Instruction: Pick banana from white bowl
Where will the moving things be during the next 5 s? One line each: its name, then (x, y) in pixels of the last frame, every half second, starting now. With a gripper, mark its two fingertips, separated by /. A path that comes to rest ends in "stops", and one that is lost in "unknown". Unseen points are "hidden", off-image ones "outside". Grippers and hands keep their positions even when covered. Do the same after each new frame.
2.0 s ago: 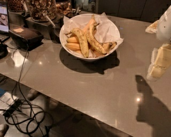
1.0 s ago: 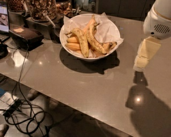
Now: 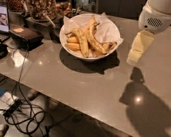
robot gripper: (131, 64)/(132, 61) (127, 59)/(128, 56) (123, 55)/(126, 52) (116, 55)/(119, 51) (100, 54)/(105, 50) (99, 54)/(104, 50) (95, 54)/(102, 48) (90, 52)/(98, 46) (89, 50)/(98, 43) (89, 50)/(98, 42) (90, 50)/(98, 41)

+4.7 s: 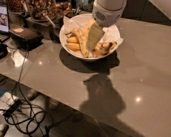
spotted yellow banana: (94, 41) (94, 41) (94, 41) (94, 41) (94, 41) (94, 41) (94, 41) (94, 41) (94, 39) (95, 37) (97, 33)
robot gripper: (89, 50)/(98, 41) (90, 50)/(99, 41) (91, 49)/(99, 40) (89, 50)/(99, 40) (90, 50)/(99, 40) (92, 50)/(100, 40) (92, 49)/(99, 42) (92, 49)/(98, 43) (93, 49)/(98, 42) (94, 46)/(98, 40) (96, 41)/(101, 35)

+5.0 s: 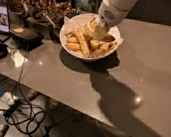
spotted yellow banana: (97, 33) (97, 32) (103, 35) (108, 35) (114, 37) (121, 40) (127, 41) (126, 44) (113, 51) (111, 51) (101, 52)
robot gripper: (96, 41)/(101, 35) (97, 40)/(101, 34) (102, 41)/(106, 35) (105, 42)/(108, 35) (113, 43)/(114, 36) (122, 45)/(122, 37) (129, 46)/(130, 38) (130, 50)/(131, 40) (117, 56)/(118, 47) (115, 57)/(116, 47) (106, 58)/(107, 48)

